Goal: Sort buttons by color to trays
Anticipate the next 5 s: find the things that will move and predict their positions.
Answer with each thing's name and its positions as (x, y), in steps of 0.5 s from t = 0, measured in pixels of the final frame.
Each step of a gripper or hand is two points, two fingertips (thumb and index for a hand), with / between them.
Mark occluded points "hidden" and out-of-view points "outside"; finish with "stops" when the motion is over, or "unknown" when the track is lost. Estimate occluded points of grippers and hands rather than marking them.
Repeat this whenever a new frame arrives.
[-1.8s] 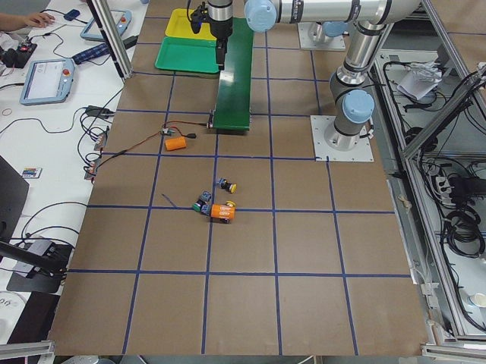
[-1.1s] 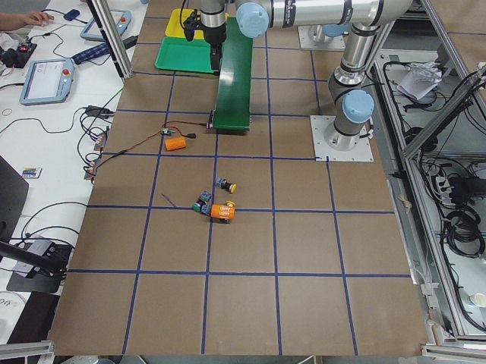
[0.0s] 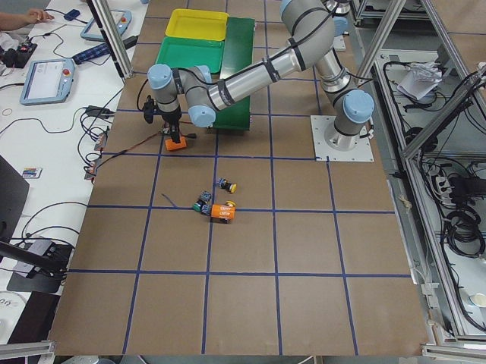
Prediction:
plain orange cylinder: (175, 143) (175, 143) (177, 142) (191, 130) (204, 118) (219, 107) (235, 97) (236, 99) stops
robot's left gripper: (178, 143)/(177, 126) (176, 154)/(175, 138) (177, 152)/(177, 142) (179, 142)/(180, 138) (201, 127)/(203, 124) (221, 109)/(225, 107) (234, 104)/(238, 103) (235, 105)/(238, 104) (234, 104)/(239, 104) (233, 103)/(244, 102) (231, 103)/(246, 102)

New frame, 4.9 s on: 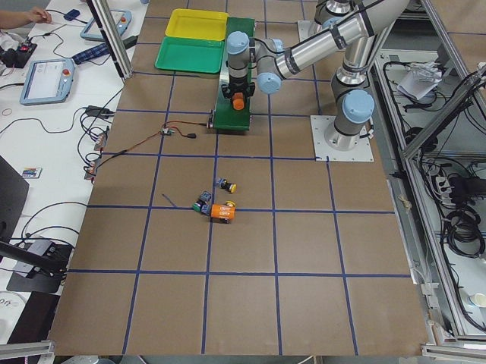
plain orange cylinder: (238, 101) hidden hidden hidden hidden (235, 85) (235, 84) (235, 81) (235, 79) (235, 77) (236, 74)
orange cylinder with white print: (222, 212) (222, 212) (222, 212) (222, 212) (222, 212) (222, 212) (222, 212) (222, 213) (220, 208) (216, 200) (217, 167)
robot's left gripper: (232, 103)/(245, 102) (226, 99)/(245, 98) (217, 119)/(237, 114) (213, 151)/(227, 138) (211, 180)/(216, 161) (225, 207)/(223, 187) (229, 218)/(226, 197) (225, 222)/(223, 205) (223, 218)/(222, 206) (217, 203)/(216, 191) (207, 163)/(203, 153)

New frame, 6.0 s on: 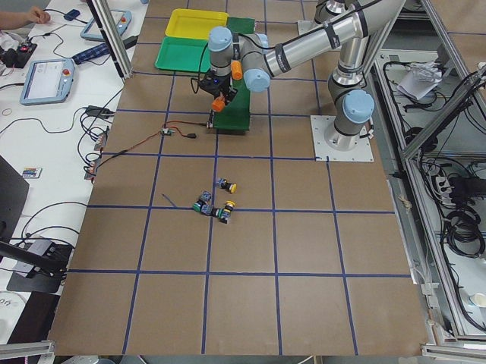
plain orange cylinder: (236, 70) (237, 68) hidden hidden hidden hidden (238, 56) (238, 54) (238, 52) (238, 49) (238, 47)
orange cylinder with white print: (219, 102) (229, 104) (230, 103) (231, 101) (232, 99) (232, 97) (232, 95) (232, 92) (232, 89) (232, 86) (233, 83)
yellow push button: (226, 186) (226, 186) (226, 186) (226, 186) (226, 186) (226, 186) (226, 186) (226, 186) (226, 186) (221, 174) (221, 154)
human hand: (43, 20)/(50, 18) (43, 22)/(49, 20) (43, 22)/(50, 20) (44, 23)/(51, 20) (44, 24)/(51, 21) (41, 26)/(51, 21) (39, 29)/(51, 22) (38, 30)/(51, 22) (37, 30)/(50, 21) (39, 28)/(51, 20) (42, 26)/(51, 19)
robot's left gripper: (226, 104)/(217, 100) (236, 106)/(226, 102) (237, 106)/(226, 102) (237, 113)/(221, 104) (230, 151)/(221, 136) (223, 179)/(224, 162) (218, 185)/(225, 167) (218, 190)/(227, 173) (220, 190)/(226, 179) (217, 180)/(221, 174) (210, 148)/(213, 142)

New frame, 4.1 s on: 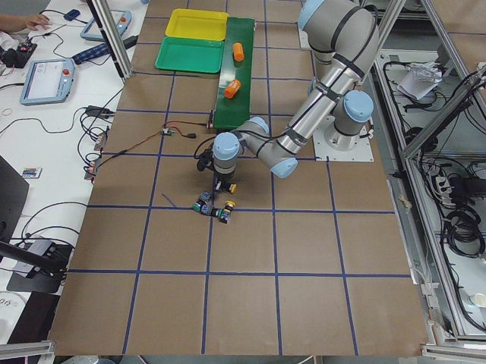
plain orange cylinder: (238, 52) (238, 49) (238, 46) (238, 44) (238, 42) (239, 39) (239, 37) (239, 35) (240, 33) stops
orange cylinder with white print: (232, 89) (232, 85) (233, 83) (233, 80) (233, 78) (234, 75) (234, 72) (235, 70) (235, 68) (235, 65) (235, 63)
yellow push button: (226, 186) (220, 171) (221, 150) (223, 128) (225, 107) (228, 105) (229, 104) (229, 101) (229, 98) (229, 96) (230, 93)
human hand: (37, 30)/(50, 21) (40, 28)/(51, 19) (42, 26)/(52, 19) stops
robot's left gripper: (221, 189)/(225, 179) (215, 176)/(219, 170) (210, 141)/(213, 135) (214, 115)/(215, 109) (220, 110)/(220, 104) (225, 110)/(225, 104) (227, 115)/(227, 101) (219, 112)/(218, 95) (212, 146)/(207, 129) (208, 184)/(202, 165) (210, 202)/(198, 185)
robot's right gripper: outside outside outside outside outside outside (240, 3)/outside (244, 13)/(241, 2) (245, 15)/(236, 7) (242, 15)/(229, 9) (245, 22)/(230, 18)

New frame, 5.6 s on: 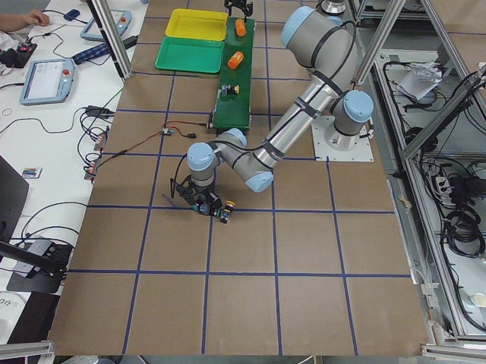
plain orange cylinder: (240, 27) (240, 26) (241, 25) (241, 23) (241, 22) (241, 20) (241, 18) (239, 15) (236, 13) stops
orange cylinder with white print: (235, 60) (236, 58) (236, 55) (236, 53) (236, 51) (236, 49) (237, 47) (237, 45) (237, 43) (238, 40) (238, 38)
yellow push button: (230, 89) (230, 87) (231, 84) (231, 82) (231, 80) (231, 78) hidden hidden hidden hidden hidden
green push button: (202, 201) (201, 201) (200, 201) (200, 194) (206, 168) (213, 144) (223, 123) (227, 115) (228, 111) (229, 108) (229, 105)
robot's left gripper: (213, 206)/(199, 192) (210, 204)/(202, 196) (212, 205)/(199, 193) (210, 203)/(201, 194) (210, 178)/(205, 171) (223, 139)/(219, 132) (231, 123)/(230, 116) (234, 119)/(233, 112) (234, 118)/(233, 109) (226, 136)/(220, 119) (208, 173)/(203, 154)

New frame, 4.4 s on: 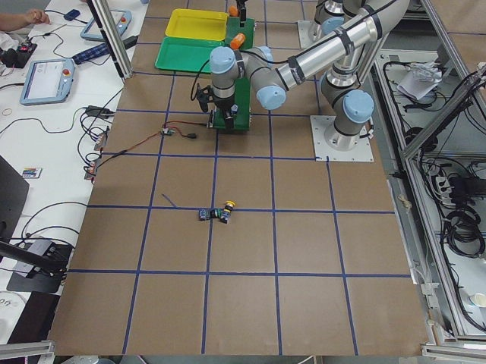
orange cylinder with white print: (238, 41) (238, 39) (238, 37) (238, 35) (238, 34) (238, 32) (238, 30) (238, 28) (238, 26) stops
yellow push button: hidden hidden (233, 62) (233, 61) (233, 59) (233, 56) (234, 54) (234, 52) (234, 50) (234, 48) (234, 46)
green push button: (229, 108) (229, 105) (229, 102) (230, 100) (230, 97) hidden hidden hidden hidden hidden (231, 83)
green push button: (209, 214) (209, 214) (209, 214) (209, 214) (209, 214) (207, 192) (205, 168) (205, 146) (215, 132) (224, 119) (229, 110)
robot's left gripper: (229, 128)/(224, 112) (212, 161)/(207, 143) (204, 203)/(200, 182) (205, 224)/(204, 203) (208, 227)/(206, 208) (210, 219)/(209, 210) (206, 197)/(204, 188) (206, 147)/(205, 139) (221, 121)/(221, 114) (227, 118)/(227, 111) (224, 117)/(223, 103)

